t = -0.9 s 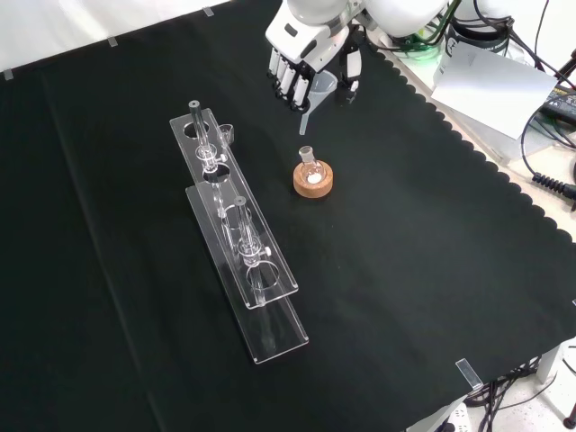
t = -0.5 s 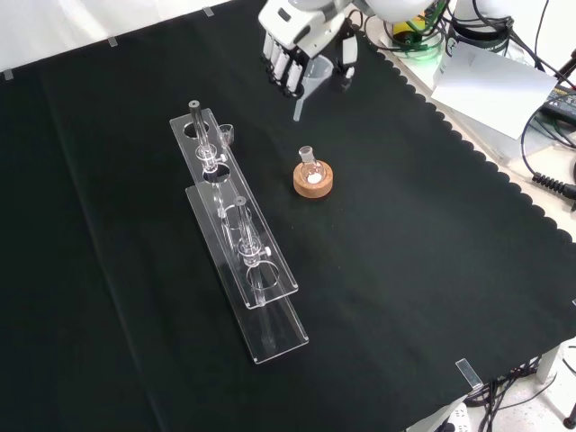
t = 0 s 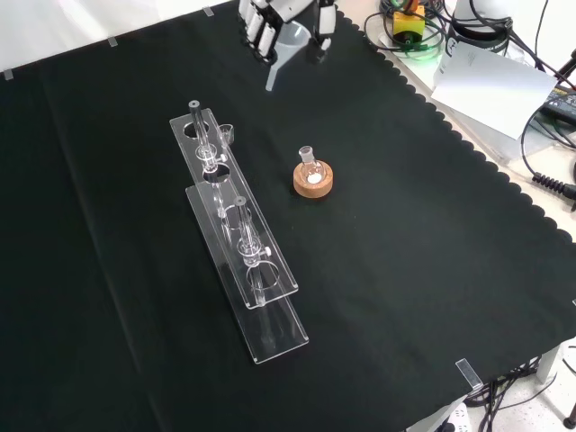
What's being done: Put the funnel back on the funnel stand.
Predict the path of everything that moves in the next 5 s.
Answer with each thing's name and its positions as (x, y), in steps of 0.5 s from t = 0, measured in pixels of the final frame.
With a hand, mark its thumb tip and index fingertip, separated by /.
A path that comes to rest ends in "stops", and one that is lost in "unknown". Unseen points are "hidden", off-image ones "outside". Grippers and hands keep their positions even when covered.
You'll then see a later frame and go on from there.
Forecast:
translucent plastic funnel: (286, 46) (257, 30) (237, 42) (223, 59) (212, 67) (205, 74) (203, 83) (200, 90) (198, 98) (197, 107) (195, 117)
five-fingered robot hand: (318, 59)/(267, 61) (290, 47)/(239, 45) (270, 58)/(218, 59) (255, 74)/(204, 79) (245, 82)/(193, 84) (238, 89)/(187, 92) (235, 97)/(185, 100) (233, 103)/(182, 108) (231, 110)/(181, 116) (232, 105)/(170, 110) (235, 98)/(157, 100)

